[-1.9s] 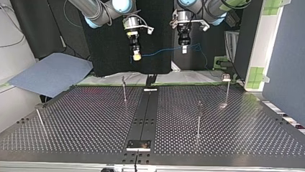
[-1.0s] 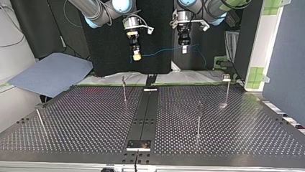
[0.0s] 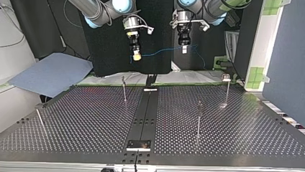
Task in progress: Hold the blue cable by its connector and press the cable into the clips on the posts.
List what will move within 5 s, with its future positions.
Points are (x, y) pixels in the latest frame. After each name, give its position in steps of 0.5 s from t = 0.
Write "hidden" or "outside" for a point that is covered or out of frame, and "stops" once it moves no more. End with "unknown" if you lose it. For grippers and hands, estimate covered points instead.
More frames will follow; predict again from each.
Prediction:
blue cable with connector: (175, 50) (175, 50) (175, 50) (175, 50) (175, 50) (175, 50) (175, 50) (174, 44) (175, 41) (175, 43) (178, 50)
robot's left gripper: (185, 52) (185, 52) (185, 52) (185, 52) (185, 52) (185, 53) (185, 53) (183, 44) (187, 40) (186, 44) (189, 52)
robot's right gripper: (137, 56) (137, 56) (137, 56) (137, 56) (137, 56) (138, 56) (138, 56) (134, 56) (133, 52) (133, 56) (132, 65)

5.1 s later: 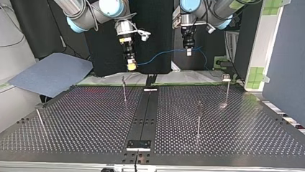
blue cable with connector: (178, 52) (181, 60) (184, 66) (187, 70) (189, 75) (191, 81) (192, 85) (193, 88) (196, 93) (197, 97) (198, 99)
robot's left gripper: (189, 55) (198, 67) (201, 73) (201, 76) (201, 81) (205, 86) (202, 89) (205, 94) (209, 100) (213, 108) (217, 112)
robot's right gripper: (133, 65) (136, 68) (140, 71) (145, 76) (151, 82) (152, 91) (151, 94) (151, 95) (154, 99) (159, 104) (161, 106)

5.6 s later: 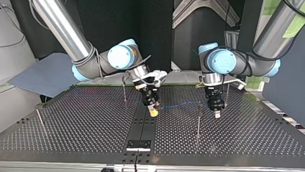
blue cable with connector: (199, 101) (199, 103) (198, 105) (198, 107) (196, 106) (195, 105) stops
robot's left gripper: (218, 116) (219, 121) (222, 124) (223, 124) (223, 116) (217, 103) (215, 96) (209, 95) (205, 93) (201, 93) (201, 93)
robot's right gripper: (156, 110) (153, 112) (147, 116) (146, 115) stops

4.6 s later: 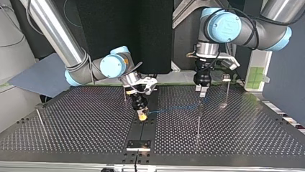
robot's left gripper: (201, 93) (202, 93) (200, 93) (192, 97) (186, 100) (187, 111) (185, 111) (184, 114) (185, 118) stops

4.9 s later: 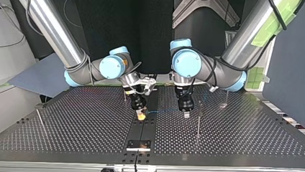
blue cable with connector: (193, 106) (193, 106) (193, 106) (191, 105) (187, 101) (185, 98) (183, 96) (182, 93) (181, 92) (180, 89) (179, 88)
robot's left gripper: (187, 117) (187, 117) (188, 116) (183, 114) (171, 103) (164, 95) (156, 88) (146, 83) (145, 79) (140, 74) (137, 74)
robot's right gripper: (143, 113) (143, 113) (144, 113) (139, 108) (128, 97) (120, 93) (116, 88) (117, 81) (112, 72) (110, 69) (105, 72)

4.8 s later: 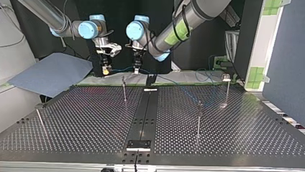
blue cable with connector: (179, 87) (178, 89) (178, 91) (178, 92) (177, 94) (176, 95) (175, 96) (175, 98) (175, 101) stops
robot's left gripper: (136, 73) (139, 74) (140, 77) (138, 79) (135, 81) (134, 81) (134, 82) (134, 89) (136, 93) stops
robot's right gripper: (108, 70) (105, 71) (101, 76) (101, 78) (99, 78) (97, 79) (96, 81) (96, 83) (96, 87) (95, 90) (96, 90)

